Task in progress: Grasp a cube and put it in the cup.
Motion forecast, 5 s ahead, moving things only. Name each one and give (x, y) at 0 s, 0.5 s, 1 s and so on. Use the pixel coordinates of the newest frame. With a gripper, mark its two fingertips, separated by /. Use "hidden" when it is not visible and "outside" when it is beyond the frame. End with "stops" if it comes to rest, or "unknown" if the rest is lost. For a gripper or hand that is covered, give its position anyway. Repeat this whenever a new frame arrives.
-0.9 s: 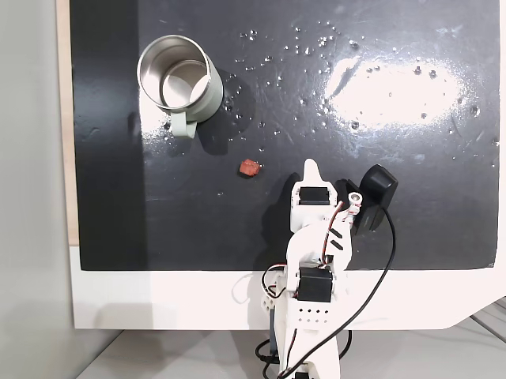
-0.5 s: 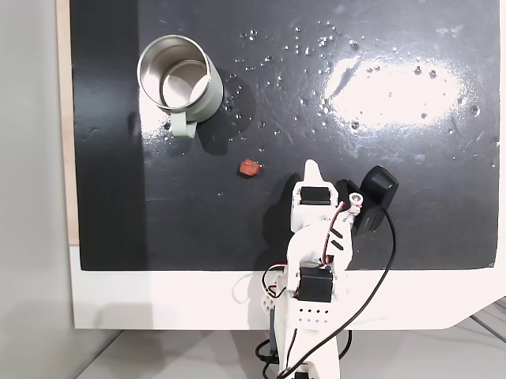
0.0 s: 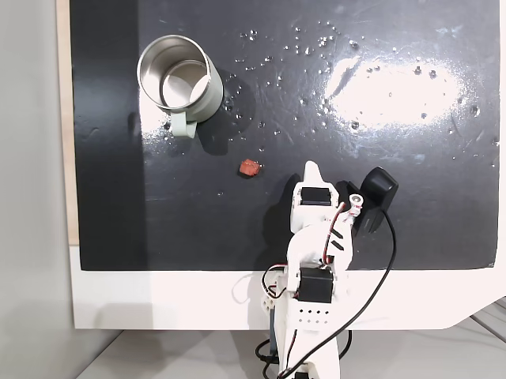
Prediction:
gripper: (314, 164)/(314, 164) (299, 149)/(299, 149) (281, 152)/(281, 152) (245, 170)/(245, 170) (246, 177)/(246, 177) (250, 173)/(250, 173) (254, 173)/(240, 151) (257, 172)/(243, 150) (259, 177)/(245, 156) (259, 176)/(248, 159) (259, 176)/(256, 171)

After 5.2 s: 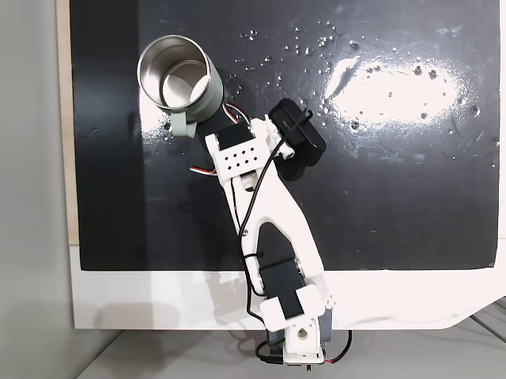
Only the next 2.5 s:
gripper: (260, 177)/(256, 172) (254, 167)/(250, 161) (252, 158)/(248, 152) (230, 111)/(226, 104) (179, 100)/(174, 94) (182, 87)/(177, 80)

